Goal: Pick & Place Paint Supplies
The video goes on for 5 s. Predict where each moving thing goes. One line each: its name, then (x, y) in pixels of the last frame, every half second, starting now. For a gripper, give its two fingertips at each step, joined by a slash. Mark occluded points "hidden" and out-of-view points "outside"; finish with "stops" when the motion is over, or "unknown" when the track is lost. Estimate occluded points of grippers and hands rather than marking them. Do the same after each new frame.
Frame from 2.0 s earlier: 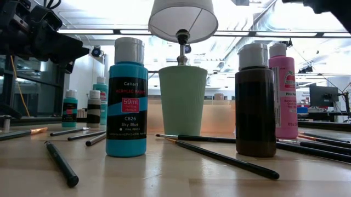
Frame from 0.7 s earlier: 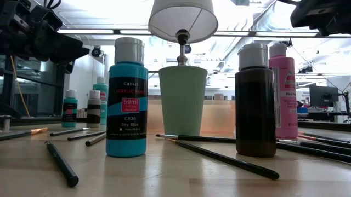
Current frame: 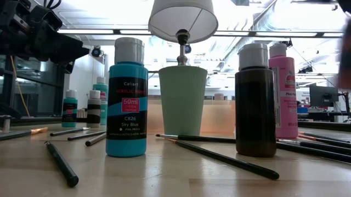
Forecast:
orange-red paint bottle: (349, 52) (237, 15) (227, 48) (216, 81) (218, 101) (218, 105) (220, 109) (222, 109) (222, 110) stops
robot's right gripper: (346, 5)/outside outside/(256, 2) (221, 28)/(228, 34) (219, 68)/(224, 71) (220, 84)/(226, 86) (218, 87)/(225, 89) (220, 91)/(229, 92) (223, 91)/(232, 92) (221, 91)/(233, 92) (220, 79)/(233, 82) (224, 51)/(233, 56)

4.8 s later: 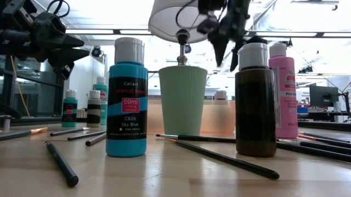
robot's left gripper: (90, 47)/(86, 38) (90, 47)/(86, 38) (90, 48)/(86, 39) (108, 45)/(108, 36) (148, 47)/(152, 40) (153, 53)/(159, 47) (152, 59)/(158, 53) (152, 69)/(158, 63) (160, 68)/(165, 64) (154, 80)/(159, 78) (152, 86)/(159, 84)
robot's right gripper: (221, 63)/(233, 68) (233, 34)/(240, 41) outside/(235, 10) (246, 1)/(245, 16) outside/(269, 4) outside/(277, 14) (288, 8)/(277, 25) (298, 4)/(283, 22) stops

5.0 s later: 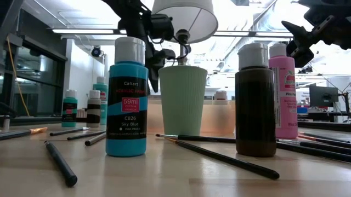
robot's left gripper: (152, 86)/(159, 84) (158, 98)/(165, 96) (154, 105)/(168, 104) (150, 109)/(164, 109) (155, 114)/(165, 113) (157, 113)/(166, 112) (170, 100)/(181, 97) (170, 111)/(181, 110) (162, 114)/(171, 115) (160, 115)/(170, 115) (158, 115)/(169, 115)
robot's right gripper: (298, 4)/(283, 22) (297, 6)/(283, 24) (295, 14)/(282, 32) stops

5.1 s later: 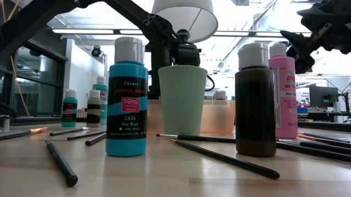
dark red paint bottle: hidden hidden hidden (198, 90) (202, 97) (207, 102) (209, 105) stops
robot's left gripper: (159, 115)/(168, 115) (162, 114)/(167, 114) (202, 82)/(206, 79) (207, 63)/(210, 60) (212, 73)/(213, 71) (218, 80)/(220, 78) (218, 81)/(219, 79) (218, 81)/(219, 79) stops

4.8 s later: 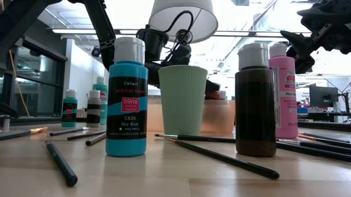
robot's left gripper: (218, 81)/(220, 78) (219, 78)/(221, 76) (220, 80)/(223, 77) (221, 80)/(223, 77) (221, 79)/(224, 77) (222, 75)/(225, 73) (218, 50)/(220, 46) (199, 40)/(200, 36) (168, 51)/(170, 46) (129, 58)/(133, 53) (94, 74)/(102, 72)

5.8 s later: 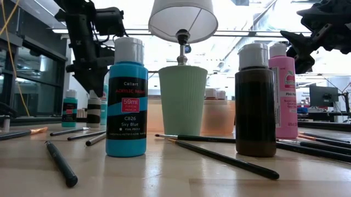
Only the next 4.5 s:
light gray paint bottle with black label: (94, 109) (94, 109) (98, 102) hidden hidden hidden hidden hidden hidden hidden
robot's left gripper: (96, 86)/(102, 87) (96, 86)/(100, 87) (98, 83)/(102, 83) (126, 54)/(128, 52) (156, 57)/(159, 54) (182, 69)/(184, 67) (196, 82)/(199, 81) (197, 85)/(198, 85) (198, 85)/(199, 85) (198, 88)/(198, 88)

